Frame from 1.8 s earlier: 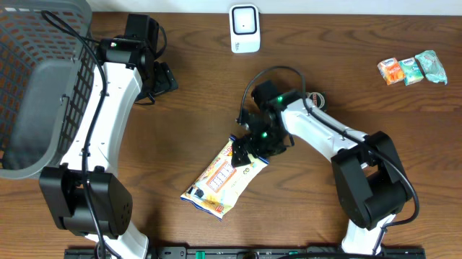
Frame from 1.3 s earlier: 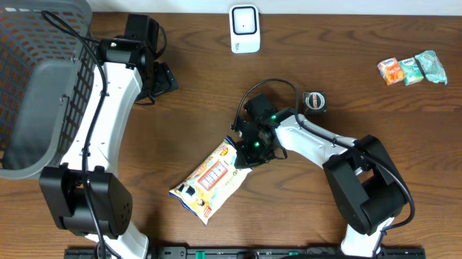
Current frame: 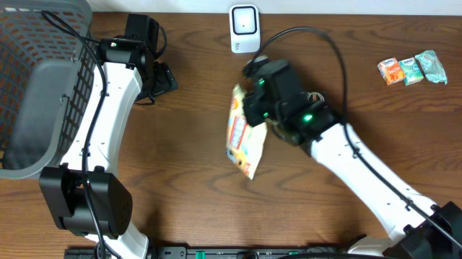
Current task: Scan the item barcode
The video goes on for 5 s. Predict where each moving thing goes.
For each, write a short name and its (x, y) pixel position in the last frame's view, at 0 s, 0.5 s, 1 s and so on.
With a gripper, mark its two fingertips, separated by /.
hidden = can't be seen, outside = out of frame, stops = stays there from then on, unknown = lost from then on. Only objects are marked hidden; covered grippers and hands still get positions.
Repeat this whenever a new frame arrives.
yellow and white snack bag: (245, 133) (246, 159) (246, 165) (246, 165) (256, 164) (263, 163) (263, 163) (263, 163) (263, 163) (258, 149) (268, 133)
robot's right gripper: (247, 97)/(247, 97) (256, 94)/(256, 94) (239, 126)/(264, 115) (223, 170)/(255, 160) (235, 169)/(265, 160) (249, 145)/(280, 135) (242, 157)/(273, 143) (263, 182)/(293, 162) (275, 189)/(297, 175) (248, 175)/(272, 165) (252, 134)/(280, 126)

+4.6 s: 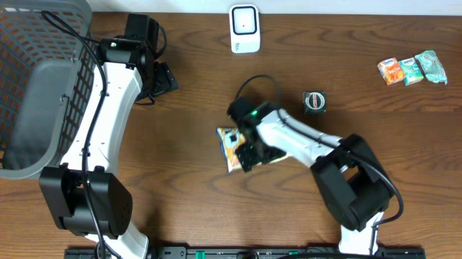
yellow and white snack bag: (256, 146) (271, 129) (270, 127) (271, 122) (273, 103) (264, 97) (256, 91) (238, 113) (270, 110) (281, 108) (241, 120)
small dark square packet with round label: (314, 102) hidden (314, 102) (315, 102) (321, 101) (322, 100) (324, 100) (324, 100) hidden hidden (324, 100)
robot's right gripper: (248, 168)/(272, 158) (247, 129)/(276, 119) (237, 151)/(259, 124) (250, 146)/(269, 121) (257, 112)/(279, 92) (273, 104)/(273, 104) (245, 94)/(245, 94) (241, 94)/(241, 94) (258, 100)/(258, 100) (261, 86)/(261, 86) (229, 103)/(229, 103)

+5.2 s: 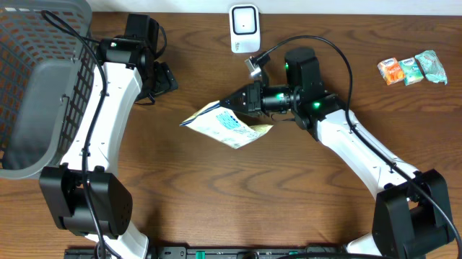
yellow and white snack bag: (225, 124) (198, 160) (198, 161) (198, 161) (198, 161) (198, 161) (198, 161) (198, 161) (191, 163) (207, 145) (255, 118)
robot's right gripper: (221, 103)/(221, 103) (224, 108)/(224, 108) (237, 103)/(252, 104) (235, 110)/(261, 106) (229, 122)/(256, 117) (215, 134)/(242, 126) (221, 139)/(250, 137) (220, 142)/(247, 144) (203, 152)/(217, 155) (227, 142)/(227, 142) (296, 98)/(296, 98)

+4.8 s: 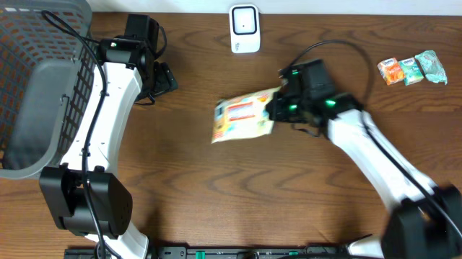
yellow and white snack bag: (245, 115) (269, 122) (292, 128) (287, 126) (286, 111) (295, 93) (295, 97) (295, 101) (301, 104) (313, 106) (313, 106)
small dark square packet with round label: hidden hidden (324, 100) (324, 99) (323, 97) hidden hidden hidden (328, 90) hidden hidden
robot's right gripper: (269, 107)/(269, 107) (327, 92)/(327, 92) (317, 114)/(352, 121) (301, 126)/(324, 139) (301, 112)/(301, 112) (300, 89)/(300, 89) (252, 121)/(252, 121) (272, 112)/(272, 112) (318, 81)/(318, 81) (262, 108)/(296, 99) (278, 109)/(308, 122)

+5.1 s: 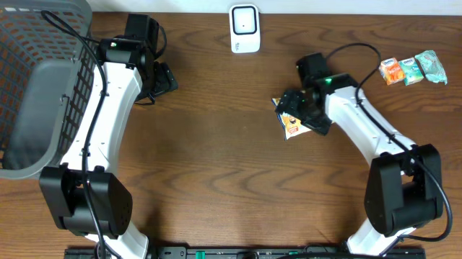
yellow and white snack bag: (313, 106) (313, 106) (312, 103) (314, 100) (318, 99) (318, 99) (318, 99) (318, 99) (318, 99) (318, 99) (307, 94)
robot's right gripper: (282, 111)/(311, 127) (280, 119)/(303, 142) (281, 102)/(301, 126) (302, 116)/(302, 116) (306, 103)/(306, 103) (294, 99)/(330, 100) (323, 76)/(361, 78) (346, 72)/(382, 74) (344, 78)/(379, 78) (324, 87)/(349, 88) (328, 87)/(328, 87)

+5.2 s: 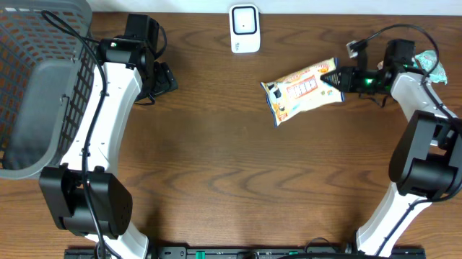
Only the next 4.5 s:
yellow and white snack bag: (302, 91) (312, 88) (313, 90) (284, 117) (273, 128) (262, 121) (254, 116) stops
robot's right gripper: (324, 74)/(324, 74) (341, 52)/(341, 52) (315, 69)/(315, 69) (252, 113)/(254, 112) (250, 111)/(263, 105) (269, 128)/(274, 127) (243, 95)/(250, 94) (232, 124)/(239, 122) (265, 91)/(276, 89) (267, 112)/(277, 111)

